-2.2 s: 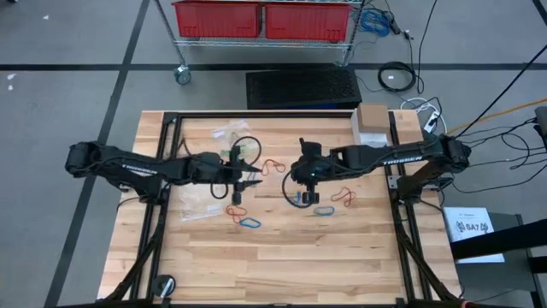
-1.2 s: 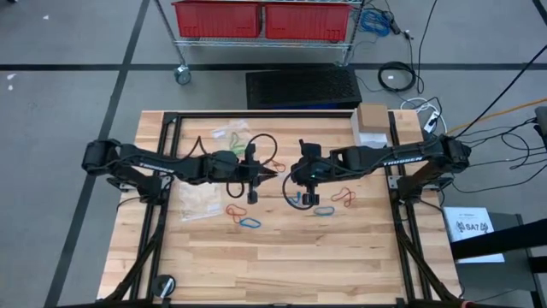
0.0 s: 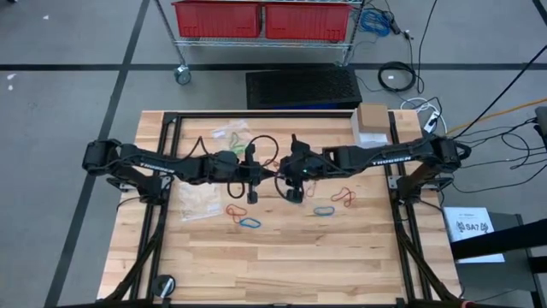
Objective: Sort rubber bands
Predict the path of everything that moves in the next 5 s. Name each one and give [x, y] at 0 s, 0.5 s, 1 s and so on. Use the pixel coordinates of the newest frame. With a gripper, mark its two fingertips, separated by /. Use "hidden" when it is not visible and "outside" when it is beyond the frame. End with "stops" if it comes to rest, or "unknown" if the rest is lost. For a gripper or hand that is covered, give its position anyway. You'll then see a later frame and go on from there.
robot's right gripper: [278, 176]/[279, 172] [286, 178]/[286, 178] [302, 181]/[302, 180] [314, 184]/[314, 183] [315, 189]/[317, 182] [298, 177]/[298, 173] [291, 173]/[291, 173] [291, 168]/[291, 168] [292, 165]/[292, 165] [292, 168]/[292, 168] [287, 173]/[287, 173]

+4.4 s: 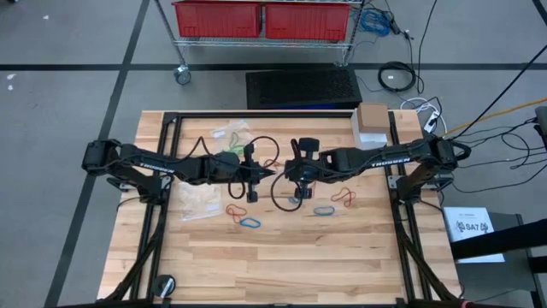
robot's left gripper: [275, 172]/[275, 172] [275, 172]/[275, 172] [275, 176]/[275, 176] [272, 183]/[272, 183] [273, 183]/[273, 183] [273, 184]/[273, 184] [274, 182]/[274, 182] [271, 185]/[271, 185] stops
robot's right gripper: [292, 167]/[292, 167] [289, 172]/[289, 172] [285, 173]/[285, 173] [279, 186]/[279, 186] [275, 187]/[277, 178] [272, 179]/[272, 179] [274, 188]/[274, 188] [267, 186]/[268, 182] [266, 193]/[267, 185] [258, 184]/[258, 184] [260, 191]/[263, 180]

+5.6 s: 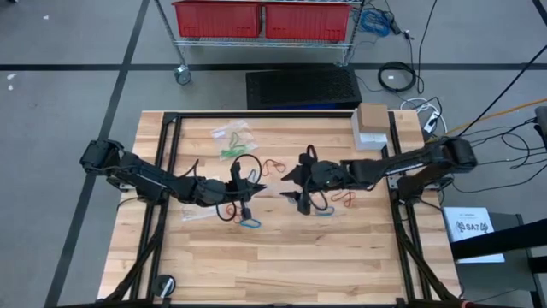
red rubber band: [344, 197] [344, 197] [344, 197] hidden hidden [315, 206] [291, 190] [279, 183] [280, 188] [281, 193] [282, 195]
robot's right gripper: [281, 192]/[282, 179] [331, 196]/[332, 184] [343, 198]/[345, 185] [344, 198]/[346, 186] [340, 196]/[340, 195] [316, 202]/[316, 202] [287, 183]/[287, 183] [280, 176]/[280, 176] [279, 180]/[279, 180] [281, 188]/[281, 188] [280, 189]/[280, 189]

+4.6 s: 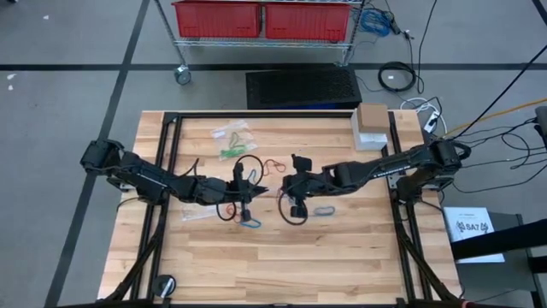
red rubber band: [281, 194] [282, 195] [283, 195] [284, 196] [288, 197] [292, 199] [294, 201] [295, 202] [293, 202] [292, 196] [291, 190]
robot's right gripper: [281, 189]/[281, 189] [279, 189]/[279, 189] [280, 192]/[281, 185] [283, 190]/[284, 186] [307, 191]/[307, 191] [300, 209]/[303, 202] [298, 204]/[303, 195] [295, 204]/[295, 202] [296, 208]/[296, 207] [303, 208]/[305, 202] [305, 202]/[309, 192]

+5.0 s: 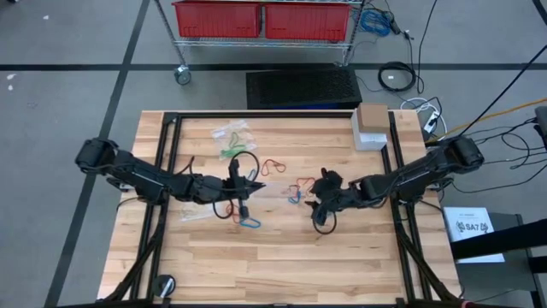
clear plastic bag: [279, 191] [278, 191] [278, 191] [277, 191] [276, 192] [276, 192] [276, 192] [276, 192] [275, 192] [270, 192] [268, 192]
red rubber band: [291, 190] [291, 189] [291, 188] [286, 186] [282, 180] [278, 179] [275, 184] [275, 188] [276, 191] [272, 196] [271, 199]
robot's left gripper: [265, 185]/[265, 185] [265, 185]/[265, 185] [265, 185]/[265, 185] [264, 185]/[264, 185] [264, 186]/[264, 186] [264, 186]/[264, 186] [265, 187]/[265, 187] [265, 186]/[265, 186] [265, 186]/[265, 186] [256, 186]/[256, 186] [251, 188]/[251, 188]
robot's right gripper: [305, 202]/[309, 192] [295, 198]/[299, 191] [295, 191]/[295, 191] [285, 191]/[285, 191] [281, 178]/[281, 178] [278, 181]/[278, 181] [279, 185]/[279, 185] [280, 186]/[281, 184] [284, 186]/[286, 177] [302, 189]/[304, 181] [291, 192]/[292, 182]

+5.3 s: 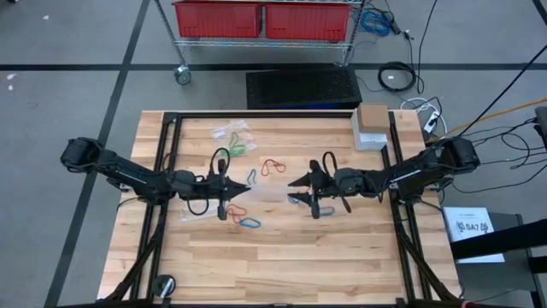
red rubber band: [306, 187] hidden hidden [306, 187] hidden hidden [306, 187] [306, 185] [304, 179] [291, 162] [276, 151]
robot's right gripper: [288, 193]/[288, 185] [282, 187]/[282, 186] [278, 188]/[278, 187] [274, 187]/[275, 182] [290, 189]/[291, 177] [309, 179]/[313, 168] [310, 181]/[313, 172] [309, 180]/[310, 179] [309, 168]/[309, 168] [298, 153]/[298, 153] [283, 153]/[283, 153]

